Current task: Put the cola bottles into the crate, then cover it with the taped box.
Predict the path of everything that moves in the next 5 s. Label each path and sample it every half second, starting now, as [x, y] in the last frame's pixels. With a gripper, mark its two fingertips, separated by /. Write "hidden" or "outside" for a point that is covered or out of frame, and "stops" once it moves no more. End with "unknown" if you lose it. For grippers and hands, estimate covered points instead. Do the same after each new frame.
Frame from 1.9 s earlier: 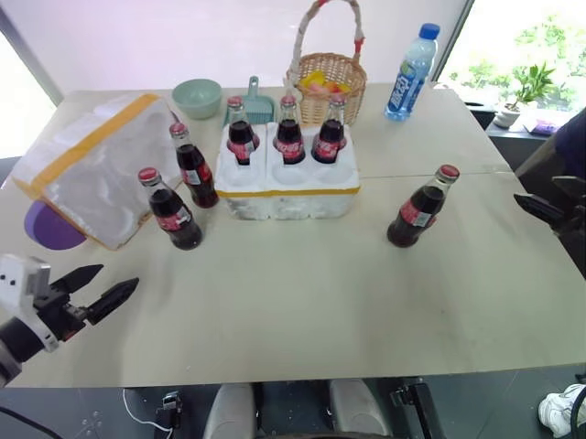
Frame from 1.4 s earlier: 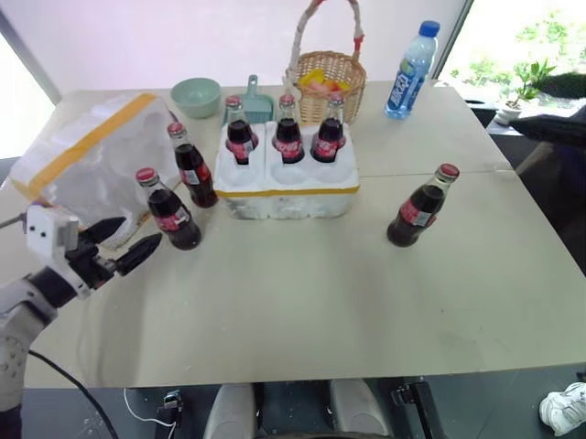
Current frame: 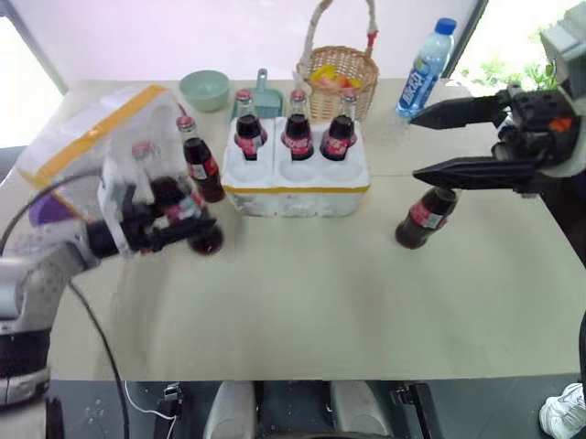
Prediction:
glass cola bottle: [180, 203] [250, 133] [306, 138] [303, 154] stops
glass cola bottle: [201, 163] [205, 161] [206, 159] [203, 160] [203, 160] [203, 160] [209, 154] [221, 138] [233, 122] [248, 146] [251, 154]
left gripper: [183, 200]/[217, 220] [259, 138]/[286, 153] [306, 145]/[329, 159] [287, 154]/[316, 169] [206, 166]/[238, 186] [200, 155]/[230, 167] [207, 147]/[233, 156] [222, 134]/[248, 144] [237, 121]/[263, 132] [250, 142]/[277, 153] [221, 100]/[248, 119]
right gripper: [409, 121]/[412, 174] [402, 124]/[401, 177] [398, 127]/[391, 176] [395, 127]/[385, 174] [391, 131]/[383, 178] [385, 130]/[377, 176] [383, 130]/[375, 175] [385, 130]/[375, 175] [387, 131]/[375, 174] [389, 134]/[375, 175] [415, 153]/[402, 197]

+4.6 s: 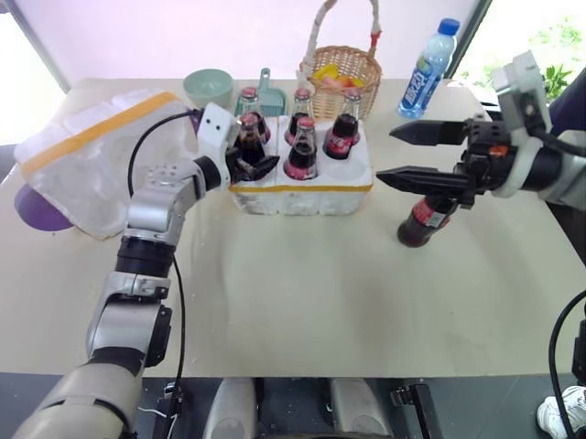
glass cola bottle: [250, 152] [252, 155] [249, 155] [248, 155] [246, 155] [243, 155] [243, 155] [243, 155] [237, 155] [237, 155] [243, 155]
glass cola bottle: [432, 209] [432, 209] [432, 209] [433, 209] [432, 177] [418, 116] [355, 131] [339, 151] [340, 155] [337, 155] [343, 155]
white foam box with yellow tape: [108, 162] [112, 162] [109, 163] [109, 162] [107, 163] [99, 165] [97, 165] [99, 165] [95, 167] [95, 167] [101, 164]
left gripper: [251, 146]/[279, 157] [213, 88]/[240, 109] [257, 160]/[275, 196] [280, 184]/[294, 226] [281, 176]/[295, 217] [278, 173]/[295, 214] [270, 172]/[290, 212] [261, 169]/[283, 208] [198, 163]/[217, 205] [0, 212]/[4, 254] [15, 189]/[38, 226]
right gripper: [389, 134]/[375, 175] [421, 158]/[408, 203] [450, 207]/[421, 227] [454, 215]/[416, 222] [435, 177]/[401, 187] [418, 121]/[384, 134] [358, 134]/[329, 147] [345, 147]/[316, 164] [377, 129]/[354, 158] [414, 79]/[404, 121] [407, 85]/[398, 130]

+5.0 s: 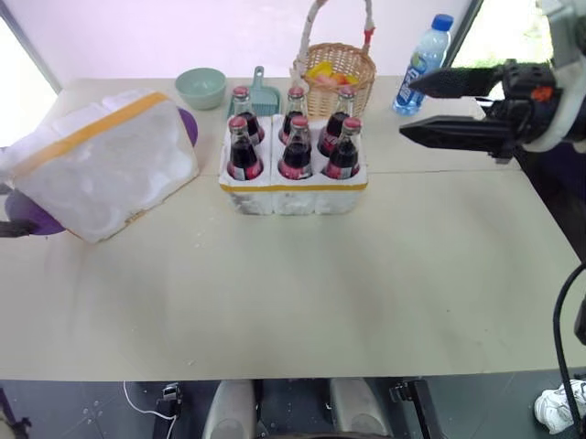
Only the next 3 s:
white foam box with yellow tape: [101, 164] [112, 159] [134, 136] [214, 39] [289, 41] [295, 87] [298, 126]
left gripper: [15, 189]/[38, 226] [46, 190]/[60, 214] [74, 169]/[82, 186] [121, 56]/[128, 73] [177, 41]/[181, 63] [195, 74]/[197, 110] [202, 111]/[211, 154]
right gripper: [407, 85]/[398, 130] [422, 88]/[413, 138] [430, 96]/[420, 148] [435, 102]/[421, 150] [436, 116]/[419, 159] [437, 133]/[420, 174] [441, 150]/[422, 187]

